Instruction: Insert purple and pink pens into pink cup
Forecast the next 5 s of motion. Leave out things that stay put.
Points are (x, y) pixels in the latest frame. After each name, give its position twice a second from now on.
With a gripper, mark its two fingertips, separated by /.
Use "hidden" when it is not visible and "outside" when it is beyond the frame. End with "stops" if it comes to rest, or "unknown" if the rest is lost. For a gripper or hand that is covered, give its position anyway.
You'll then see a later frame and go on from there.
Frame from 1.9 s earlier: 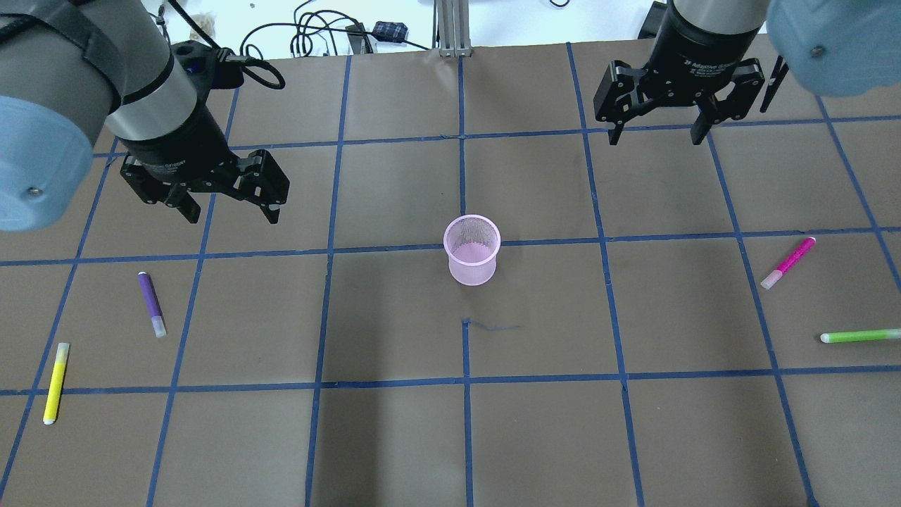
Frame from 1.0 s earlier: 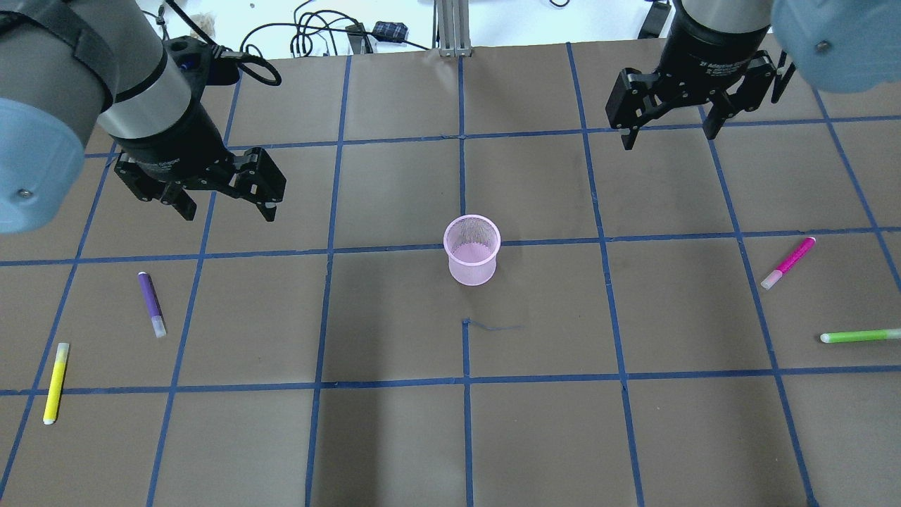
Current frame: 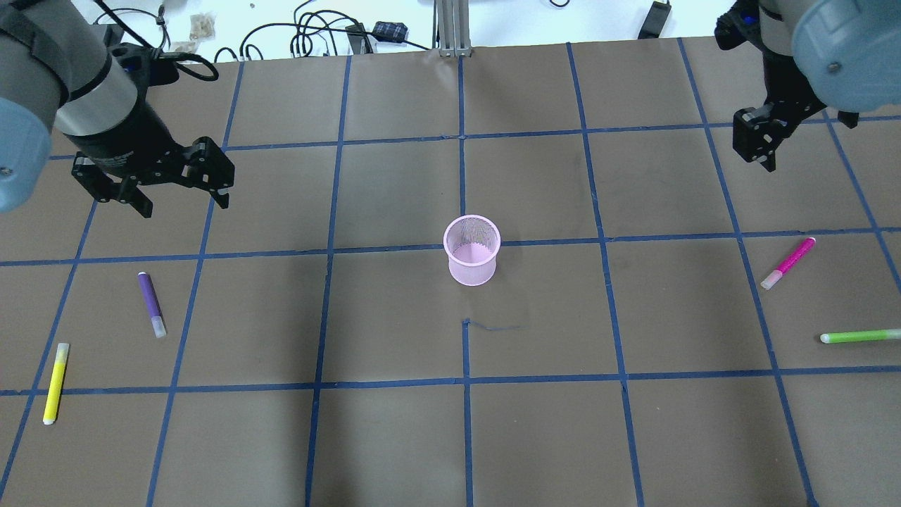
purple pen: (152, 304) (152, 304) (152, 304) (152, 304) (152, 304) (152, 304) (152, 304) (154, 304) (147, 293) (134, 274) (121, 256)
pink pen: (788, 263) (788, 263) (788, 263) (788, 263) (788, 263) (788, 263) (788, 263) (790, 254) (745, 237) (669, 216) (593, 195)
robot's left gripper: (157, 212)/(227, 204) (73, 240)/(137, 217) (61, 253)/(117, 229) (88, 262)/(139, 240) (107, 273)/(155, 251) (120, 283)/(165, 263) (129, 285)/(162, 270) (140, 287)/(160, 278) (140, 277)/(149, 273) (113, 247)/(122, 243) (109, 230)/(119, 226)
robot's right gripper: (771, 164)/(846, 125) (825, 196)/(876, 157) (853, 247)/(862, 198) (847, 274)/(831, 222) (823, 259)/(801, 213) (817, 274)/(791, 233) (807, 269)/(791, 244) (803, 259)/(795, 248) (802, 233)/(795, 222) (719, 196)/(713, 184) (616, 197)/(612, 186)

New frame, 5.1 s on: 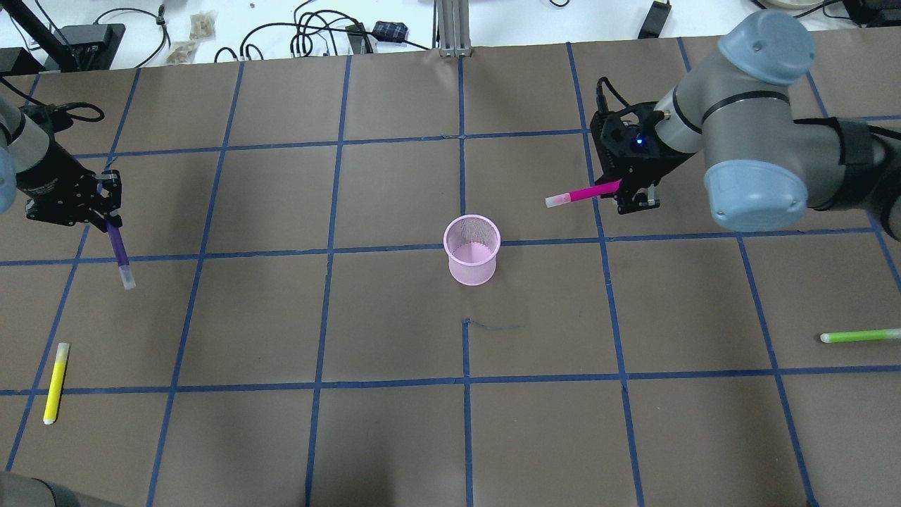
purple pen: (120, 254) (128, 244) (137, 237) (139, 241) (141, 240) (148, 228) (217, 191) (316, 169) (380, 187) (434, 203) (456, 214)
pink pen: (584, 193) (523, 200) (496, 207) hidden hidden hidden (479, 248) stops
robot's left gripper: (109, 229)/(119, 225) (119, 217)/(129, 213) (126, 210)/(136, 206) (130, 213)/(140, 209) (131, 213)/(141, 209) (137, 200)/(147, 197) (199, 155)/(209, 152) (311, 131)/(321, 128) (390, 157)/(401, 153) (425, 167)/(435, 164) (441, 179)/(451, 175)
robot's right gripper: (606, 198)/(602, 186) (543, 203)/(541, 191) (530, 207)/(527, 194) (507, 219)/(504, 207) (503, 225)/(499, 211) (508, 231)/(496, 180) (555, 198)/(554, 138) (638, 179)/(650, 114) (636, 165)/(666, 102) (623, 154)/(692, 118) (620, 140)/(704, 135)

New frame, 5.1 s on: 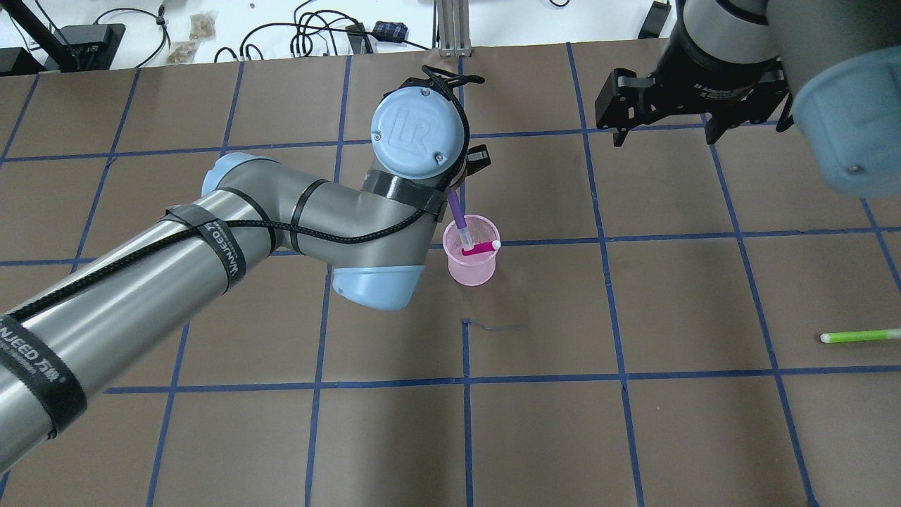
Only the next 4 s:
purple pen: (459, 215) hidden hidden hidden (467, 235) stops
robot's left gripper: (441, 180)/(451, 177) (448, 193)/(457, 190) (454, 203)/(468, 198) (441, 201)/(488, 187) (396, 175)/(451, 165) (338, 154)/(399, 151) (266, 170)/(331, 172) (219, 186)/(287, 187) (195, 193)/(264, 193)
robot's right gripper: (620, 139)/(705, 137) (617, 136)/(701, 145) (615, 137)/(700, 147) (615, 135)/(698, 144) (609, 135)/(692, 144) (596, 140)/(678, 151) stops

